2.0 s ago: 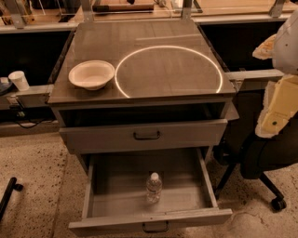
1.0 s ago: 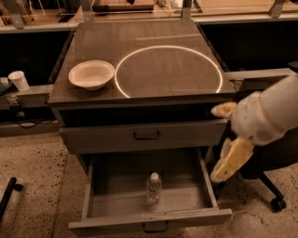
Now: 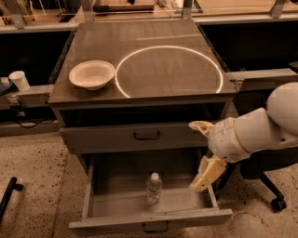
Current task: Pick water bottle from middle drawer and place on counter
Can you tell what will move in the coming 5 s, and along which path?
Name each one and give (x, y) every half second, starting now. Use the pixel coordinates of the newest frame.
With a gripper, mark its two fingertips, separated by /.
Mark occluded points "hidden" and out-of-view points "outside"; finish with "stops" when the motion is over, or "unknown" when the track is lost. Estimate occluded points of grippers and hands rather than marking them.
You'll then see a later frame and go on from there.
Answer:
clear plastic water bottle: (154, 188) (154, 188) (154, 188) (154, 188) (154, 188) (154, 188) (154, 188) (154, 186) (152, 180) (166, 165) (183, 134)
robot gripper: (190, 125)/(193, 189) (182, 139)/(178, 198) (179, 143)/(171, 198) (178, 144)/(171, 199) (172, 148)/(166, 198) (166, 154)/(161, 200) (160, 161)/(155, 202) (151, 167)/(149, 190) (148, 165)/(146, 180) (160, 151)/(159, 168) (175, 120)/(176, 139)

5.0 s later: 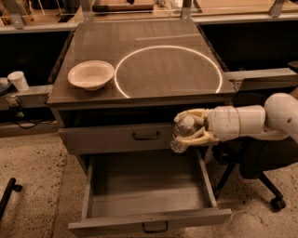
clear plastic water bottle: (183, 134) (190, 108) (197, 81) (205, 52) (200, 48) (191, 52) (192, 52) (190, 51) (180, 52) (178, 50) (177, 51)
robot gripper: (175, 120)/(176, 139) (181, 92)/(184, 110) (186, 63)/(192, 79) (198, 31)/(199, 47) (194, 27)/(192, 40) (185, 31)/(181, 41) (186, 32)/(182, 41) (184, 38)/(178, 49) (173, 48)/(169, 59) (175, 46)/(171, 56) (174, 46)/(170, 56)

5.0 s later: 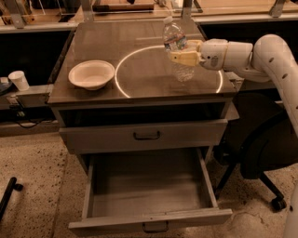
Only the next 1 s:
clear plastic water bottle: (177, 51) (175, 57) (163, 77)
robot gripper: (174, 46)/(170, 56) (179, 44)/(172, 59) (188, 39)/(171, 67)

